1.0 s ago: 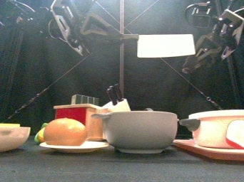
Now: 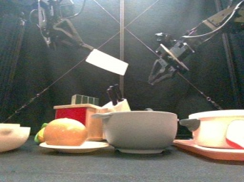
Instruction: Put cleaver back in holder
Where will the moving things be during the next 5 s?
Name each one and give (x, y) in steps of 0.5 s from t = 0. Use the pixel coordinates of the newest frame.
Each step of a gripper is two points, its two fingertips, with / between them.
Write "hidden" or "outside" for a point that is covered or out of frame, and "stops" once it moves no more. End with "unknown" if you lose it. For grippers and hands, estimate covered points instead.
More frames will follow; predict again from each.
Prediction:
cleaver with black handle: (104, 60) (96, 71) (89, 83) (87, 87) (91, 88) (93, 88) (95, 90) (97, 92) (102, 98) (108, 104) (113, 110)
left gripper: (85, 46)/(83, 47) (82, 55)/(79, 57) (79, 65)/(76, 66) (79, 69)/(76, 70) (83, 69)/(80, 70) (86, 69)/(83, 71) (87, 71)/(83, 72) (89, 72)/(86, 73) (95, 75)/(90, 77) (101, 78)/(94, 81) (108, 82)/(99, 85)
right gripper: (149, 82)/(152, 85) (141, 90)/(144, 93) (134, 98)/(137, 100) (130, 101)/(133, 103) (129, 100)/(131, 102) (127, 99)/(129, 101) (126, 99)/(129, 101) stops

